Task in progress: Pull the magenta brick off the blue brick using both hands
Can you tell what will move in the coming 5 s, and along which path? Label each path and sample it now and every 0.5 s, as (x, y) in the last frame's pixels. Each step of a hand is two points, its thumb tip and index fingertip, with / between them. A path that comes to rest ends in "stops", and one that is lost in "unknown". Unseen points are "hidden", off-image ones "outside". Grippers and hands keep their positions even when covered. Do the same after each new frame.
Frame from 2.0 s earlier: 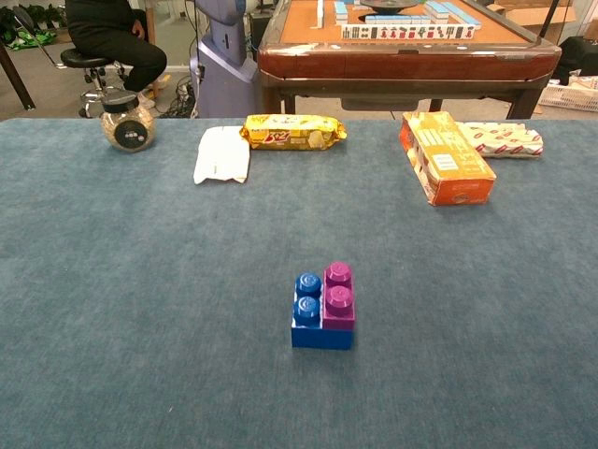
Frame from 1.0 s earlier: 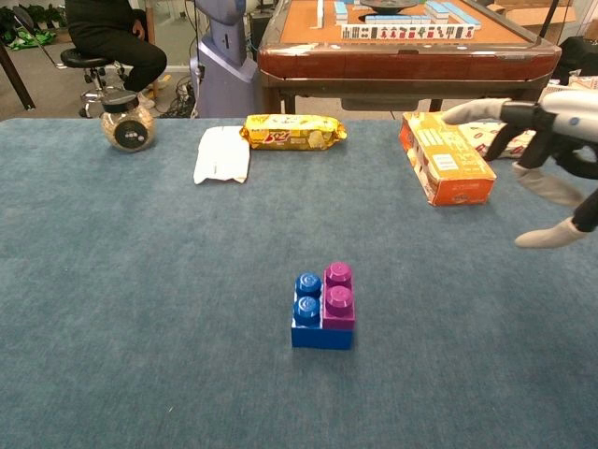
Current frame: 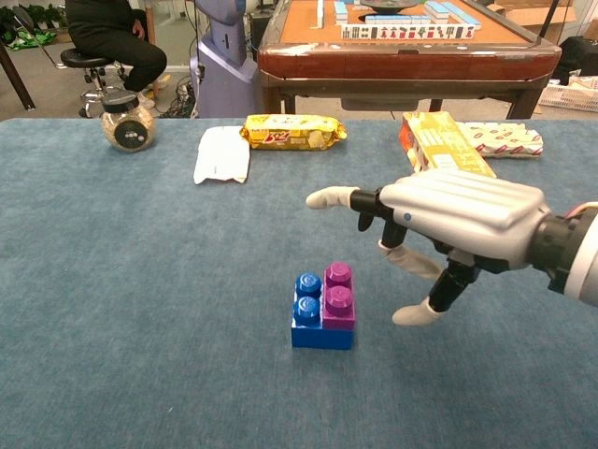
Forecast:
blue brick: (322, 315) (322, 315) (322, 314) (324, 300) (325, 289) (323, 287) (323, 287) (323, 287) (325, 291) (326, 289) (325, 253)
magenta brick: (338, 297) (338, 297) (338, 296) (339, 279) (337, 267) (335, 264) (335, 264) (335, 264) (337, 267) (340, 267) (344, 231)
right robot hand: (395, 319)/(309, 202) (363, 330)/(280, 218) (341, 330)/(267, 220) (345, 309)/(279, 203) (358, 287)/(294, 188) (351, 281)/(290, 181) (357, 277)/(300, 208) (360, 285)/(310, 228) (360, 290)/(318, 243) (359, 289)/(323, 245) (360, 256)/(328, 209)

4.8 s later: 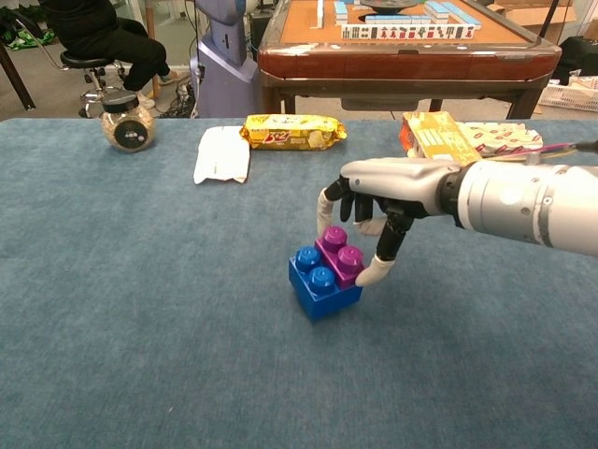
blue brick: (325, 281) (326, 211) (308, 180) (287, 162) (264, 167) (238, 161) (233, 164) (230, 168) (225, 172) (223, 175) (223, 183)
magenta brick: (341, 258) (348, 191) (332, 158) (310, 138) (287, 144) (260, 140) (256, 144) (253, 149) stops
left robot hand: outside (0, 290)/(10, 196) (91, 260)/(106, 169) (184, 227)/(198, 144) (220, 204)/(215, 146) (223, 204)/(212, 141) (221, 206)/(208, 145) (223, 205)/(207, 149) (225, 203)/(204, 147) (226, 204)/(202, 147) (226, 213)/(201, 154)
right robot hand: (359, 282)/(324, 236) (362, 217)/(332, 168) (346, 186)/(316, 135) (325, 167)/(295, 115) (301, 173)/(272, 119) (274, 171)/(249, 115) (269, 175)/(246, 119) (263, 181)/(242, 124) (258, 183)/(238, 126) stops

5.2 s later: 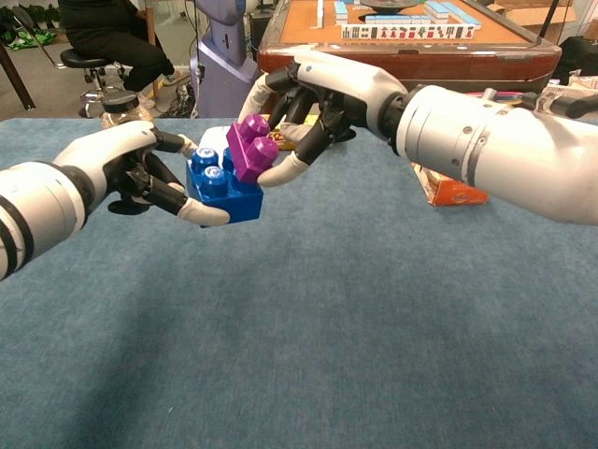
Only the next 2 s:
blue brick: (223, 187) (218, 216) (214, 254) (298, 232) (297, 233)
magenta brick: (251, 149) (276, 146) (340, 202) (336, 220) (335, 218)
left robot hand: (226, 218)/(200, 158) (217, 246)/(201, 188) (203, 272)/(206, 213) (141, 248)/(150, 147) (77, 229)/(90, 125)
right robot hand: (261, 180)/(242, 123) (286, 177)/(265, 119) (353, 228)/(328, 180) (426, 218)/(377, 120) (503, 198)/(445, 93)

